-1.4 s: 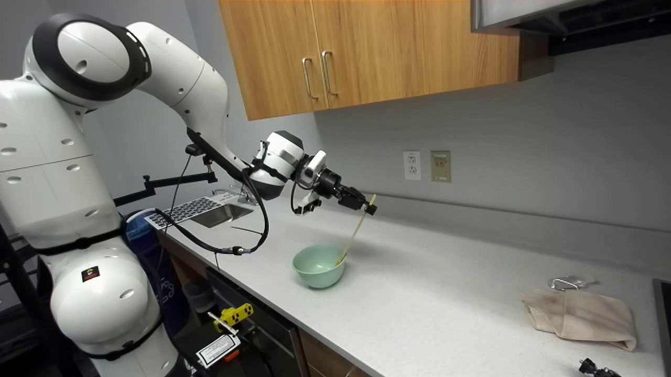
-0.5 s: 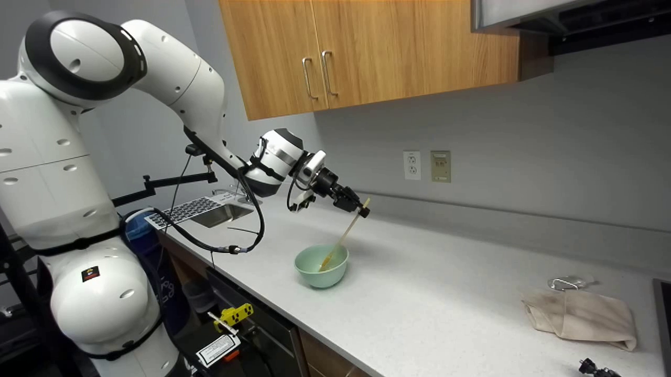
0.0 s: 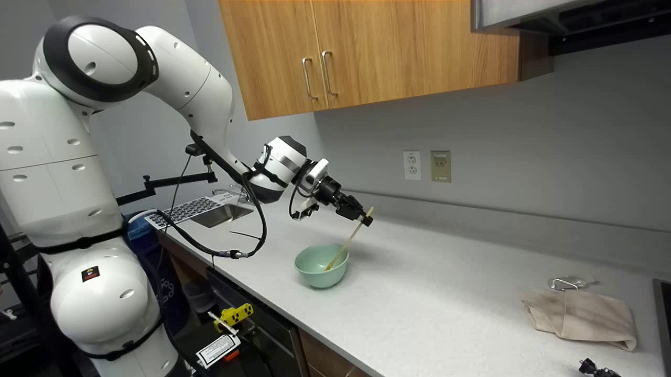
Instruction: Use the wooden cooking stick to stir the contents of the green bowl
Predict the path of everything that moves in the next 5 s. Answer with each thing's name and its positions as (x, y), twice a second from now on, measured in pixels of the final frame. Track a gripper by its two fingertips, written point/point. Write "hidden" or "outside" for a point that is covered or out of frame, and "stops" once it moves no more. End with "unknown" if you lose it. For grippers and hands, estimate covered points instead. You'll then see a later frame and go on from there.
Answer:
wooden cooking stick: (348, 241) (348, 238) (349, 235) (349, 233) (347, 240) (353, 238) (359, 231) (358, 229) (347, 232) (348, 240) (360, 238)
gripper: (370, 223)/(371, 221) (374, 217)/(375, 216) (375, 205)/(376, 204) (371, 208)/(372, 207) (372, 222)/(372, 220) (377, 217)/(377, 215) (380, 206)/(381, 205) (380, 202)/(381, 201) (369, 209)/(370, 207) (372, 221)/(373, 220) (381, 216)/(381, 215)

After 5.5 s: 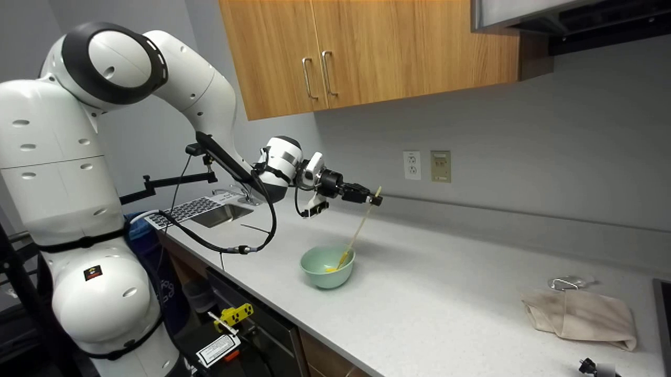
wooden cooking stick: (359, 229) (351, 234) (355, 239) (358, 238) (356, 235) (354, 232) (352, 231) (355, 238) (351, 245) (355, 250) (355, 250)
gripper: (380, 201)/(381, 200) (374, 211)/(375, 209) (377, 222)/(378, 221) (383, 215)/(384, 213) (386, 207)/(387, 206) (379, 211)/(380, 209) (378, 208)/(379, 207) (381, 220)/(382, 218) (378, 231)/(378, 229) (372, 232)/(375, 226) (358, 221)/(362, 213)

